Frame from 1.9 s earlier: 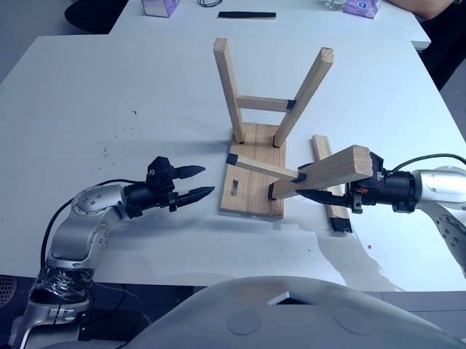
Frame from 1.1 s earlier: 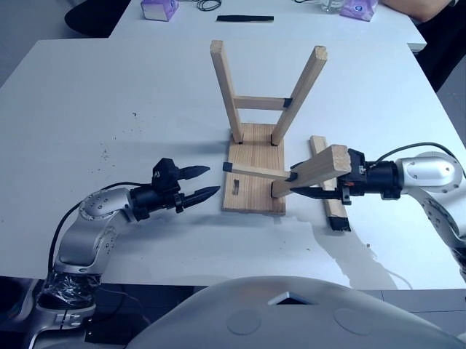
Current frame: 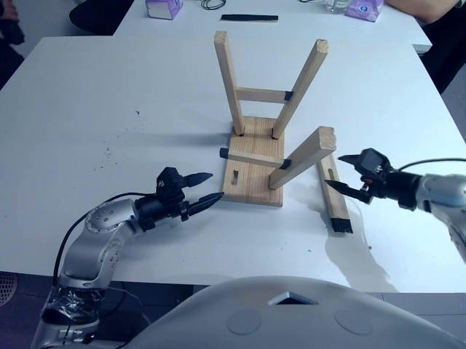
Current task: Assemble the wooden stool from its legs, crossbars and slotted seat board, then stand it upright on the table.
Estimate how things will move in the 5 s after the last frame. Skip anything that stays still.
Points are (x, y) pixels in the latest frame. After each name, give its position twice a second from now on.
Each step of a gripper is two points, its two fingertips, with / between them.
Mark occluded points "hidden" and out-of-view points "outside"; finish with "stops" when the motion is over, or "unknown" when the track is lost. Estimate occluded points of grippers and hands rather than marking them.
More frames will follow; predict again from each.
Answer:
slotted wooden leg: (331, 182) (330, 181) (349, 184) (348, 185) (355, 183) (355, 183) (356, 182) (359, 176) (382, 109) (364, 28) (274, 56)
left gripper: (213, 174)/(224, 193) (205, 171)/(218, 188) (205, 171)/(217, 188) (205, 171)/(217, 188) (205, 171)/(217, 189) (204, 171)/(217, 188) (205, 168)/(218, 185) (204, 162)/(217, 179) (196, 113)/(210, 129) (210, 36)/(226, 68) (247, 30)/(262, 81)
right gripper: (337, 158)/(324, 180) (357, 177)/(329, 187) (359, 188)/(331, 193) (354, 188)/(326, 193) (359, 173)/(333, 179) (374, 186)/(343, 188) (372, 192)/(342, 192) (370, 192)/(344, 192) (395, 135)/(366, 134) (392, 66)/(358, 84) (332, 93)/(307, 136)

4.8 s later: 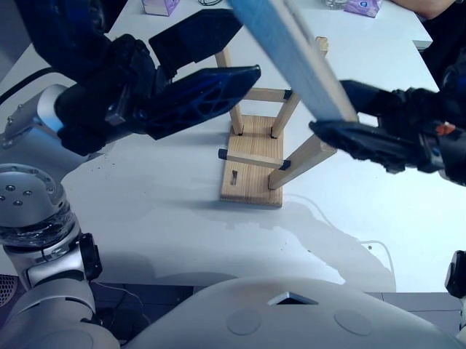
wooden stool assembly: (265, 132) (265, 132) (265, 132) (266, 131) (268, 130) (267, 129) (266, 128) (264, 126) (264, 122) (265, 122) (264, 127)
slotted wooden leg: (288, 44) (253, 74) (208, 91) (148, 89) (153, 129) (185, 148) (190, 146) (194, 142) (195, 133) (197, 133) (205, 149)
left gripper: (242, 16)/(261, 71) (255, 50)/(265, 98) (244, 65)/(246, 109) (172, 59)/(172, 100) (172, 119)/(178, 145) (197, 137)/(201, 159) (202, 136)/(205, 158) (207, 133)/(208, 155) (208, 125)/(208, 146) (210, 123)/(211, 145) (218, 140)/(218, 161)
right gripper: (336, 82)/(309, 125) (324, 109)/(304, 153) (316, 127)/(306, 171) (336, 117)/(331, 151) (350, 123)/(338, 149) (336, 137)/(324, 163) (328, 143)/(318, 169) (321, 150)/(312, 176) (315, 157)/(309, 184) (313, 161)/(307, 189) (314, 164)/(307, 191)

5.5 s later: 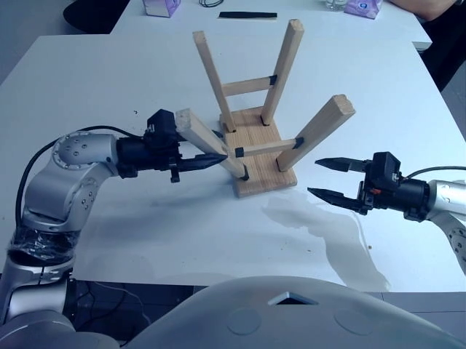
wooden stool assembly: (267, 121) (257, 111) (253, 111) (254, 118) (254, 126) (254, 131) (254, 123) (255, 115) (254, 119) (251, 129) (255, 132)
slotted wooden leg: (214, 145) (214, 138) (211, 135) (209, 144) (206, 152) (205, 157) (208, 148) (212, 138) (209, 144) (202, 155) (202, 157)
left gripper: (224, 136)/(228, 156) (221, 129)/(230, 148) (219, 126)/(227, 144) (217, 135)/(224, 154) (216, 143)/(220, 164) (215, 149)/(218, 170) (217, 139)/(222, 159) (220, 130)/(225, 149) (218, 136)/(222, 156) (212, 147)/(215, 168) (213, 150)/(214, 171)
right gripper: (315, 161)/(307, 188) (316, 161)/(308, 188) (341, 124)/(326, 146) (328, 134)/(315, 156) (316, 143)/(304, 165) (305, 152)/(294, 175) (298, 161)/(290, 186) (292, 170)/(286, 196) (296, 173)/(291, 201) (314, 150)/(306, 177) (293, 138)/(292, 163)

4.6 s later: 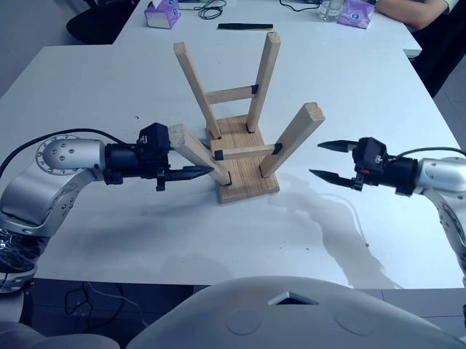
wooden stool assembly: (250, 130) (256, 132) (261, 133) (266, 133) (272, 132) (271, 129) (270, 125) (273, 122) (273, 120) (268, 118) (262, 109)
slotted wooden leg: (201, 156) (202, 157) (204, 158) (209, 157) (216, 156) (218, 152) (220, 149) (223, 148) (225, 149) (224, 147) (219, 137)
left gripper: (210, 148)/(214, 169) (213, 150)/(215, 171) (215, 150)/(216, 172) (220, 149)/(221, 171) (226, 148)/(227, 170) (227, 145)/(229, 167) (228, 142)/(232, 163) (232, 141)/(236, 162) (234, 141)/(238, 162) (232, 140)/(237, 160) (227, 130)/(232, 149)
right gripper: (317, 145)/(309, 170) (287, 136)/(287, 161) (281, 144)/(281, 168) (288, 152)/(285, 175) (293, 153)/(291, 175) (302, 122)/(299, 146) (312, 92)/(308, 117) (275, 37)/(270, 59) (245, 21)/(238, 51) (242, 76)/(234, 109) (238, 90)/(232, 117)

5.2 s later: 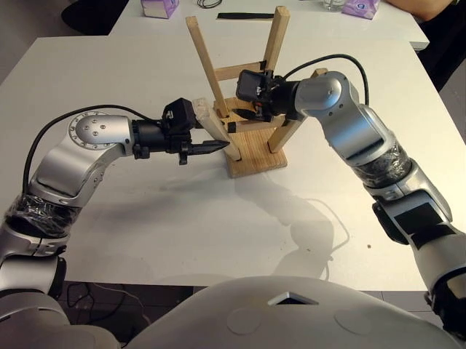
wooden stool assembly: (259, 103) (262, 107) (264, 118) (265, 129) (269, 140) (279, 150) (286, 153) (284, 129) (281, 122) (281, 122) (280, 118)
slotted wooden leg: (217, 131) (218, 133) (214, 143) (209, 154) (209, 164) (215, 176) (225, 179) (240, 156) (241, 149) (241, 147) (240, 144)
left gripper: (225, 124)/(230, 142) (226, 127)/(232, 146) (223, 138)/(225, 158) (220, 148)/(219, 170) (222, 158)/(219, 181) (229, 168)/(227, 192) (238, 171)/(237, 194) (247, 150)/(251, 171) (247, 143)/(253, 162) (246, 141)/(252, 160) (245, 139)/(251, 158)
right gripper: (237, 84)/(232, 110) (242, 93)/(242, 124) (263, 100)/(261, 126) (284, 107)/(279, 129) (293, 121)/(286, 141) (284, 146)/(278, 167) (295, 125)/(285, 141) (330, 3)/(297, 16) (285, 35)/(250, 63) (291, 79)/(263, 97) (339, 87)/(313, 96)

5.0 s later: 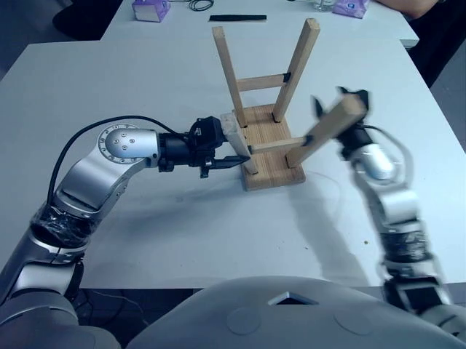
wooden stool assembly: (280, 118) (281, 114) (272, 110) (274, 110) (267, 143) (267, 144) (264, 144) (262, 165) (253, 162) (249, 170) (249, 172)
slotted wooden leg: (240, 144) (242, 142) (236, 137) (238, 132) (288, 186) (288, 185) (285, 185) (324, 197) (299, 135) (299, 140) (301, 144)
left gripper: (245, 139)/(251, 158) (248, 137)/(254, 156) (241, 132)/(248, 151) (242, 140)/(253, 164) (269, 177)/(276, 207) (189, 169)/(200, 190) (194, 129)/(204, 150) (191, 179)/(202, 198) (183, 187)/(190, 214) (171, 185)/(177, 213) (175, 191)/(182, 220)
right gripper: (339, 87)/(313, 96) (353, 78)/(325, 86) (355, 60)/(325, 66) (351, 56)/(323, 66) (349, 100)/(326, 112) (338, 180)/(328, 201) (312, 193)/(305, 215) (321, 191)/(313, 212) (335, 171)/(325, 195) (326, 187)/(324, 214) (318, 208)/(314, 234)

